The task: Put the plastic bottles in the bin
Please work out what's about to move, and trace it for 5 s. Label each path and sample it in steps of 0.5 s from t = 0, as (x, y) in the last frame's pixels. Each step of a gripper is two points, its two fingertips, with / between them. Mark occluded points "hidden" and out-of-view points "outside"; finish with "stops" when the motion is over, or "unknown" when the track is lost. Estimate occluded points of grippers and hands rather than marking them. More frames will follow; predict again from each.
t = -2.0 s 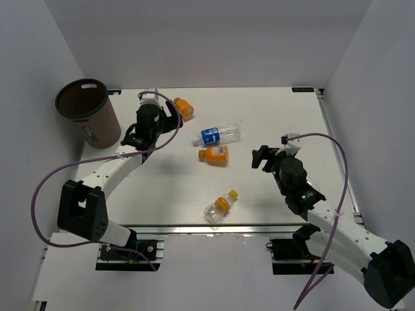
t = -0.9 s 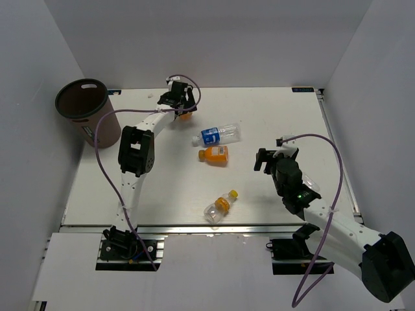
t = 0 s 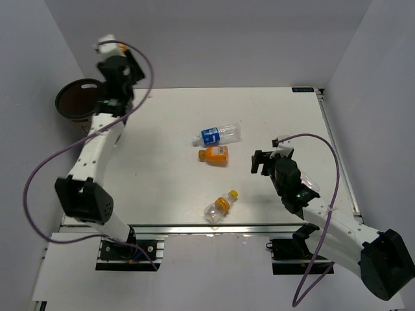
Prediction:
orange juice bottle: (122, 60) hidden (89, 111) (89, 111) (89, 111) (89, 111) (89, 111) (89, 111) (89, 111) (89, 111) hidden
clear bottle with yellow cap: (220, 207) (220, 207) (220, 207) (220, 207) (217, 203) (213, 181) (215, 152) (219, 139) (222, 133) (217, 128) (134, 83)
robot's left gripper: (118, 73)/(134, 66) (68, 99)/(85, 83) (115, 73)/(136, 66) (160, 105)/(177, 102) (160, 107)/(177, 104) (181, 115)/(195, 115) (207, 125)/(219, 129) (214, 127)/(224, 130) (220, 129)/(227, 132) (215, 122)/(223, 125) (114, 80)/(123, 73)
robot's right gripper: (253, 156)/(273, 154) (236, 166)/(254, 158) (222, 180)/(235, 167) (221, 211)/(223, 191) (220, 213)/(218, 194) (211, 191)/(215, 174) (214, 154)/(227, 142) (217, 148)/(231, 138) (220, 142)/(234, 132) (227, 141)/(246, 132) (244, 145)/(265, 143)

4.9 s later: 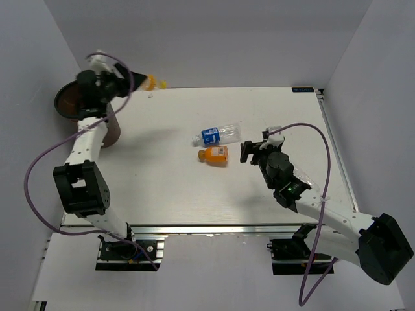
clear bottle with yellow cap: (145, 82) (79, 84) (78, 98) hidden hidden (89, 108) (89, 108) (89, 108) (89, 108) hidden (89, 108)
orange bottle with white label: (215, 154) (215, 154) (215, 154) (215, 154) (212, 156) (210, 155) (209, 137) (207, 126) (194, 110) (107, 94) (81, 101)
robot's left gripper: (136, 81)/(146, 76) (57, 87)/(68, 74) (51, 101)/(65, 83) (82, 87)/(98, 73) (112, 90)/(129, 80) (145, 100)/(160, 94) (188, 114)/(202, 111) (205, 112)/(212, 111) (188, 93)/(197, 92) (68, 76)/(78, 68) (48, 88)/(66, 72)
robot's right gripper: (242, 143)/(263, 140) (245, 149)/(266, 148) (225, 156)/(241, 144) (211, 155)/(218, 137) (213, 165)/(220, 149) (215, 167)/(221, 154) (206, 147)/(215, 135) (203, 135)/(214, 124) (206, 141)/(221, 128) (217, 147)/(233, 134) (226, 148)/(233, 129)

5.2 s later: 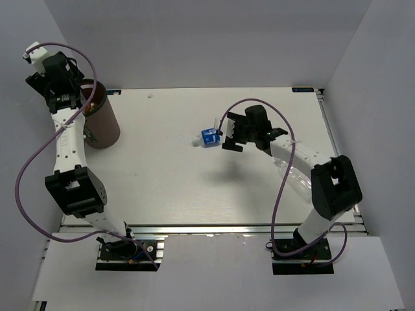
clear bottle with blue label: (218, 135) (218, 135) (215, 135) (205, 116) (202, 112) (200, 110) (191, 110) (100, 80) (67, 88) (76, 100) (76, 100)
robot's left gripper: (48, 88)/(67, 72) (57, 75)/(76, 59) (109, 81)/(124, 71) (167, 101)/(181, 93) (175, 94)/(187, 85) (185, 93)/(193, 88) (178, 91)/(186, 87) (53, 68)/(58, 59) (27, 79)/(33, 62) (40, 76)/(51, 57) (136, 70)/(151, 61)
robot's right gripper: (227, 143)/(230, 123) (224, 139)/(224, 120) (221, 143)/(221, 134) (207, 125)/(213, 116) (200, 122)/(207, 115) (197, 120)/(203, 114) (205, 122)/(217, 111) (252, 136)/(270, 133) (264, 144)/(283, 138) (275, 148)/(294, 138) (282, 163)/(300, 156)

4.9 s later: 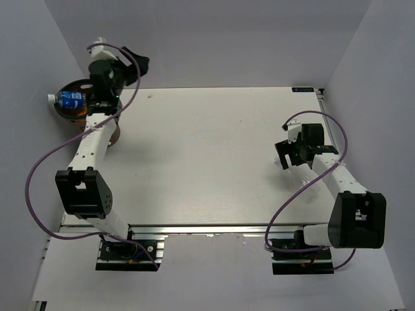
clear unlabeled bottle: (297, 179) (298, 179) (284, 166) (239, 149) (226, 140) (222, 138) (182, 108) (73, 65) (75, 85) (75, 93) (75, 99)
robot's left gripper: (131, 68)/(146, 58) (150, 104)/(166, 97) (166, 103)/(179, 97) (196, 109)/(209, 105) (205, 116)/(219, 113) (211, 117)/(217, 115) (171, 87)/(176, 84) (43, 54)/(49, 48) (43, 75)/(48, 68) (49, 81)/(53, 74) (45, 94)/(55, 79)
robot's right gripper: (282, 163)/(300, 155) (281, 173)/(295, 169) (263, 160)/(275, 156) (220, 144)/(229, 138) (207, 134)/(216, 127) (206, 133)/(215, 126) (215, 133)/(228, 121) (226, 135)/(241, 124) (229, 138)/(245, 128) stops

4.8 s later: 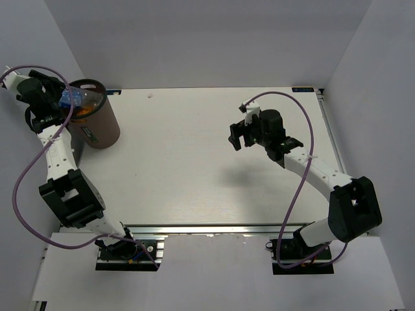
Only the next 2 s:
robot's left gripper: (46, 91)/(54, 78) (45, 97)/(56, 79) (26, 77)/(40, 56) (144, 97)/(161, 89) (160, 118)/(176, 113)
robot's right gripper: (229, 138)/(245, 128) (229, 139)/(246, 129) (231, 140)/(248, 130) (241, 151)/(258, 145) (250, 149)/(267, 150)

